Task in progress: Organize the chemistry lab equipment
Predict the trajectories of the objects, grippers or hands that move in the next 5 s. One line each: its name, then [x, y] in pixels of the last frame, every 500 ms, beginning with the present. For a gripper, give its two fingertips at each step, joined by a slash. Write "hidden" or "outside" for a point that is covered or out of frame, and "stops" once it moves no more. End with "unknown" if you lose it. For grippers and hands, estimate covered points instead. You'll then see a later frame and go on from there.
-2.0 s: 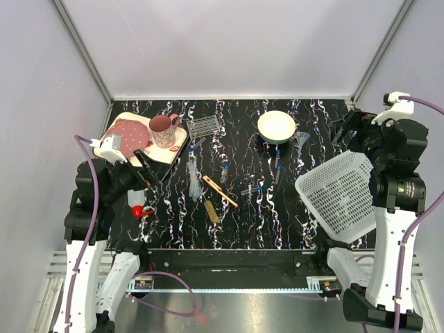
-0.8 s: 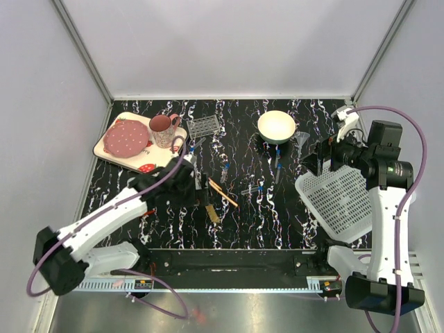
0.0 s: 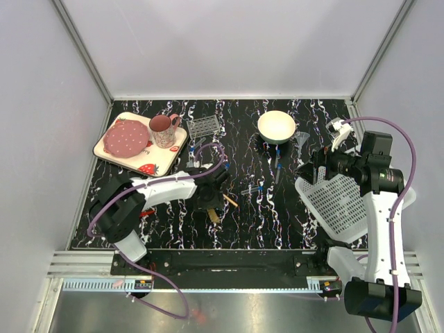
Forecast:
test tube brush with tan bristles: [209, 207] [213, 210] [213, 203] [251, 187] [277, 177] [280, 180] [286, 182] [301, 173] [320, 173] [332, 173] [345, 176]
robot's left gripper: [206, 211]/[219, 208] [214, 210]/[215, 210] [215, 200]/[215, 200] [251, 187]/[251, 187] [281, 178]/[281, 178] [284, 180]/[285, 180] [254, 174]/[270, 182] [197, 185]/[216, 188] [190, 197]/[212, 198] [191, 199]/[212, 200] [189, 200]/[210, 201]
robot's right gripper: [295, 170]/[311, 160] [295, 171]/[311, 160] [292, 176]/[306, 164] [284, 170]/[289, 165] [280, 160]/[280, 160] [278, 159]/[278, 159] [284, 160]/[284, 160] [301, 153]/[301, 153] [320, 154]/[320, 154] [333, 154]/[333, 154] [348, 157]/[348, 157]

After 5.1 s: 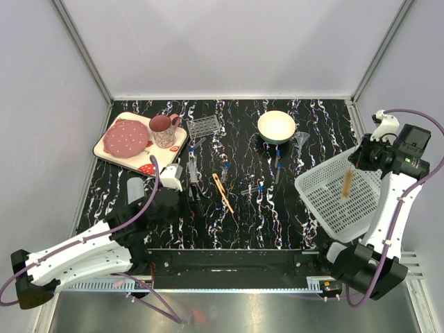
test tube brush with tan bristles: [348, 177] [345, 195] [343, 209] stops
wooden test tube clamp: [223, 193] [223, 193] [223, 193] [223, 193] [223, 193] [223, 193] [222, 193] [219, 193] [218, 192] [235, 188] [261, 179]
robot's left gripper: [188, 200]/[210, 201] [188, 202]/[210, 202] [193, 205]/[215, 204] [201, 203]/[223, 199] [213, 204]/[236, 201] [215, 205]/[234, 204] [220, 204]/[228, 203] [221, 204]/[221, 204] [216, 200]/[216, 200] [233, 201]/[233, 201] [260, 193]/[260, 193]
robot's right gripper: [351, 158]/[351, 158] [346, 176]/[353, 176] [330, 174]/[349, 173] [318, 170]/[334, 167] [317, 172]/[332, 169] [317, 171]/[331, 168] [316, 171]/[331, 169] [316, 172]/[330, 170] [315, 176]/[329, 172] [315, 177]/[329, 171] [304, 177]/[315, 168]

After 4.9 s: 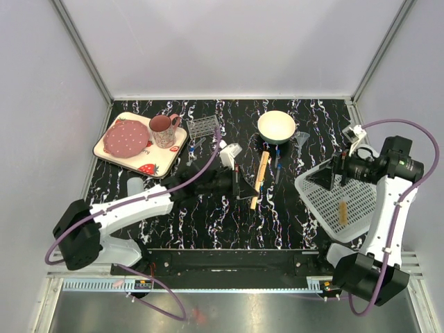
wooden test tube clamp: [259, 180] [276, 176] [288, 173] [290, 172] [292, 169] [292, 170] [297, 171] [309, 168] [321, 171] [333, 173] [343, 181]
robot's left gripper: [257, 193]/[257, 193] [277, 191]/[277, 191] [286, 188]/[286, 188] [287, 186]/[287, 186] [290, 184]/[290, 184] [290, 184]/[290, 184] [275, 183]/[296, 188] [238, 180]/[258, 185] [201, 184]/[220, 185] [195, 192]/[215, 192] [193, 195]/[212, 194]
robot's right gripper: [307, 177]/[319, 167] [295, 173]/[304, 167] [290, 168]/[297, 166] [288, 161]/[295, 162] [288, 161]/[290, 162] [288, 162]/[289, 162] [293, 162]/[295, 162] [306, 159]/[307, 159] [317, 156]/[319, 156] [328, 164]/[330, 164] [341, 174]/[343, 174]

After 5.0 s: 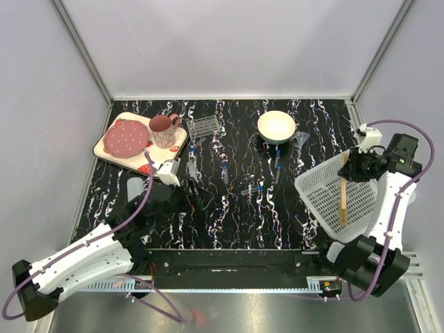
wooden test tube clamp: [343, 180] [344, 202] [330, 205] stops
bundle of clear plastic pipettes: [194, 180] [194, 180] [194, 180] [194, 180] [194, 180] [194, 180] [194, 180] [194, 180] [193, 180] [195, 185] [219, 176]
robot's left gripper: [193, 195]/[212, 194] [196, 197]/[215, 197] [198, 202]/[218, 202] [200, 200]/[221, 199] [211, 190]/[234, 190] [213, 187]/[235, 189] [182, 175]/[202, 175] [183, 179]/[198, 180] [191, 184]/[195, 184] [194, 191]/[196, 191] [222, 179]/[223, 179]
robot's right gripper: [340, 173]/[343, 173] [340, 196]/[343, 196] [331, 200]/[347, 199] [322, 179]/[337, 176] [315, 168]/[326, 166] [315, 164]/[324, 162] [314, 164]/[323, 162] [314, 164]/[323, 161] [314, 164]/[323, 161] [309, 167]/[318, 161] [290, 175]/[295, 166]

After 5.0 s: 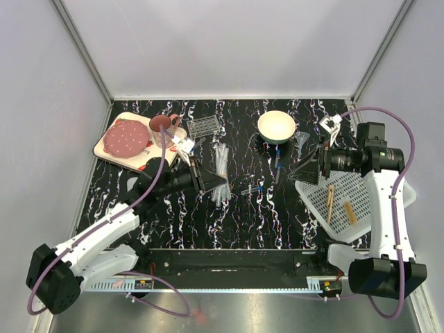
bundle of clear plastic pipettes: [221, 175] [261, 173] [284, 175] [291, 174] [309, 165] [333, 175] [339, 190] [336, 198] stops
robot's left gripper: [225, 179]/[226, 180] [265, 177]/[266, 178] [291, 181]/[292, 181] [285, 179]/[293, 182] [221, 161]/[238, 167] [176, 181]/[199, 184] [170, 181]/[194, 186] [164, 181]/[187, 181] [168, 183]/[191, 179] stops
robot's right gripper: [288, 175]/[294, 167] [278, 172]/[279, 168] [277, 169]/[277, 169] [278, 167]/[278, 167] [298, 156]/[299, 155] [332, 172]/[334, 172] [334, 185]/[339, 185] [331, 177]/[346, 176] [307, 142]/[319, 145] [298, 144]/[310, 147] [296, 147]/[306, 150]

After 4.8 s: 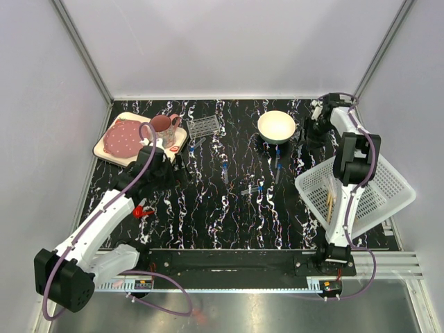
clear plastic funnel: [301, 140] [303, 140] [307, 139] [319, 114] [326, 141] [333, 170] [340, 199] [340, 203] stops
wash bottle with red cap: [137, 197] [137, 197] [137, 197] [137, 197] [137, 197] [137, 197] [137, 197] [137, 197] [138, 197] [145, 196] [164, 189]
robot's left gripper: [169, 183]/[191, 177] [169, 183]/[191, 177] [168, 183]/[190, 178] [166, 184]/[187, 178] [162, 187]/[183, 182] [156, 191]/[178, 185] [135, 190]/[158, 180] [123, 198]/[145, 187] [129, 201]/[148, 192] [138, 201]/[149, 194] [162, 195]/[170, 188]
robot's right gripper: [297, 147]/[307, 149] [299, 148]/[306, 149] [304, 148]/[306, 148] [316, 124]/[317, 124] [328, 145]/[330, 145] [341, 188]/[343, 188] [329, 189]/[345, 189] [318, 177]/[334, 177] [315, 173]/[329, 174] [314, 174]/[328, 174] [307, 176]/[319, 173]

